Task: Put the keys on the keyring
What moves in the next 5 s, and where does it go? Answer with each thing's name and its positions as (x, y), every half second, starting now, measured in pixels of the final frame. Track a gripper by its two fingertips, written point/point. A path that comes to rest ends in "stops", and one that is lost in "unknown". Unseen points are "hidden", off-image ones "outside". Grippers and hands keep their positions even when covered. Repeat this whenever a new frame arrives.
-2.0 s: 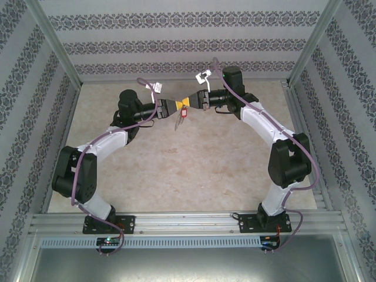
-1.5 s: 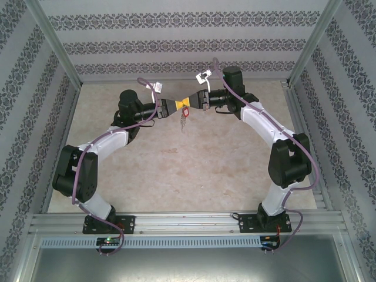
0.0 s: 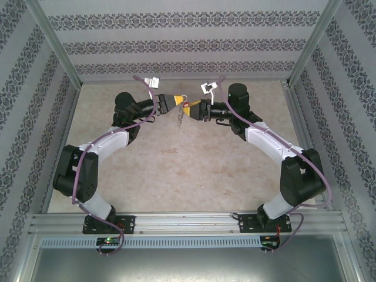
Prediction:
silver keyring: (184, 98) (184, 97) (183, 98) (183, 99) (182, 97) (182, 96) (182, 95) (182, 95) (183, 94) (188, 88) (187, 89)
key with red tag: (186, 105) (187, 105) (183, 106) (179, 106) (181, 106) (183, 105) (183, 105) (182, 105) (184, 103) (188, 98) (189, 98)
metal plate with small rings: (180, 115) (181, 116) (179, 114) (177, 112) (178, 112) (180, 113) (181, 113) (180, 114) (181, 113) (189, 104) (188, 106)
robot's left gripper: (183, 99)/(183, 99) (182, 97)/(182, 97) (182, 98)/(182, 98) (181, 97)/(181, 97) (181, 96)/(181, 96) (180, 95)/(180, 95) (180, 94)/(180, 94) (180, 94)/(180, 94) (180, 94)/(180, 94) (174, 95)/(175, 95) (174, 96)/(176, 96)
robot's right gripper: (184, 110)/(186, 108) (185, 113)/(185, 113) (177, 115)/(177, 115) (175, 115)/(175, 114) (196, 115)/(199, 113) (188, 95)/(191, 95) (184, 93)/(186, 93) (183, 94)/(184, 94) (183, 95)/(183, 95) (194, 78)/(194, 78) (189, 87)/(189, 87)

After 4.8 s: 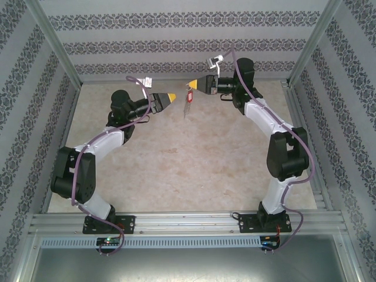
silver keyring: (189, 86) (184, 93) (180, 97) stops
key with red tag: (190, 96) (187, 102) (182, 106) (182, 107) (182, 108) (182, 106) (183, 104) (183, 104) (180, 105) (179, 107) (176, 108)
metal plate with small rings: (187, 104) (186, 110) (177, 117) (181, 116) (177, 117) (178, 112) (179, 113) (180, 114) (179, 113) (178, 115) (176, 114)
robot's right gripper: (190, 85)/(190, 85) (185, 92)/(185, 92) (181, 96)/(181, 96) (181, 97)/(181, 97) (179, 99)/(179, 99) (189, 94)/(190, 94) (190, 107)/(193, 106) (186, 103)/(188, 101) (182, 107)/(183, 106) (183, 107)/(183, 107) (181, 110)/(181, 110)

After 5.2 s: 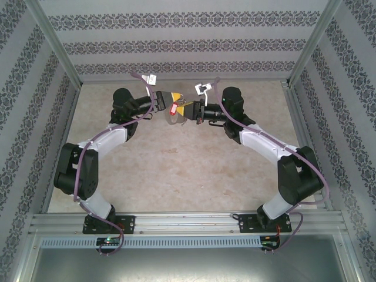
silver keyring: (180, 97) (180, 96) (179, 95) (179, 95) (179, 94) (179, 94) (180, 92) (186, 89) (186, 90) (182, 92) (181, 94)
key with red tag: (175, 108) (175, 106) (177, 104) (183, 102) (181, 103) (179, 103) (180, 102) (186, 98) (187, 98) (184, 101) (182, 103)
metal plate with small rings: (175, 113) (176, 110) (177, 109) (179, 111) (177, 112) (175, 113) (176, 111) (184, 106) (187, 105) (181, 111) (178, 112)
robot's right gripper: (177, 110)/(177, 110) (174, 108)/(174, 108) (180, 109)/(181, 108) (195, 99)/(197, 98) (184, 95)/(186, 95) (181, 94)/(182, 94) (181, 93)/(181, 93) (190, 87)/(190, 87) (188, 89)/(188, 89) (183, 92)/(183, 92) (181, 94)/(181, 94)

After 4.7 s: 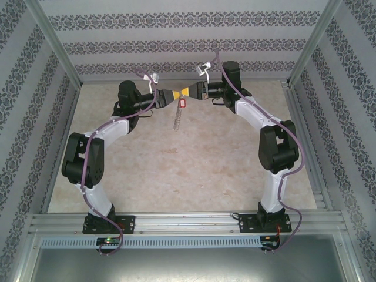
robot's right gripper: (183, 93)/(183, 93) (181, 94)/(181, 94) (181, 94)/(181, 94) (193, 98)/(194, 98) (184, 100)/(188, 98) (182, 101)/(187, 99) (180, 99)/(185, 98) (182, 100)/(182, 100) (181, 101)/(181, 101) (181, 104)/(185, 102) (198, 91)/(201, 91)

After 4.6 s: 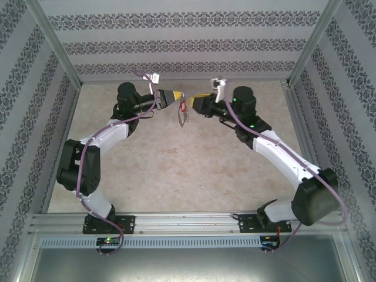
silver keyring: (182, 95) (181, 94) (181, 94) (181, 93) (181, 93) (181, 93) (183, 93) (184, 93) (185, 94) (184, 102) (184, 105)
key with red tag: (183, 105) (183, 104) (183, 103) (183, 102) (183, 103) (183, 103) (185, 103) (186, 102) (187, 104) (186, 111) (185, 114)
robot's left gripper: (180, 94)/(180, 94) (180, 92)/(180, 92) (180, 91)/(180, 91) (180, 92)/(180, 92) (180, 92)/(180, 92) (180, 92)/(180, 92) (180, 92)/(180, 92) (180, 92)/(180, 92) (177, 92)/(177, 92) (178, 100)/(179, 100) (181, 102)/(181, 102)
robot's right gripper: (190, 99)/(194, 98) (195, 93)/(197, 93) (178, 105)/(180, 104) (196, 93)/(198, 94) (182, 90)/(184, 90) (182, 90)/(183, 90) (184, 91)/(185, 92) (182, 93)/(182, 93) (187, 94)/(187, 94) (186, 104)/(186, 104) (185, 105)/(185, 105)

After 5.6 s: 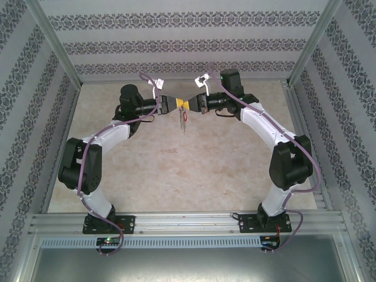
key with red tag: (185, 115) (188, 115) (187, 115) (186, 114) (186, 114) (186, 114) (186, 114) (187, 113) (187, 112) (187, 109) (186, 107)
robot's right gripper: (184, 106)/(184, 106) (187, 106)/(187, 106) (187, 105)/(187, 105) (186, 104)/(187, 104) (187, 104)/(187, 104) (188, 105)/(188, 105) (186, 105)/(186, 105) (186, 104)/(186, 104) (189, 101)/(191, 101) (192, 104)/(195, 104) (180, 111)/(182, 111)

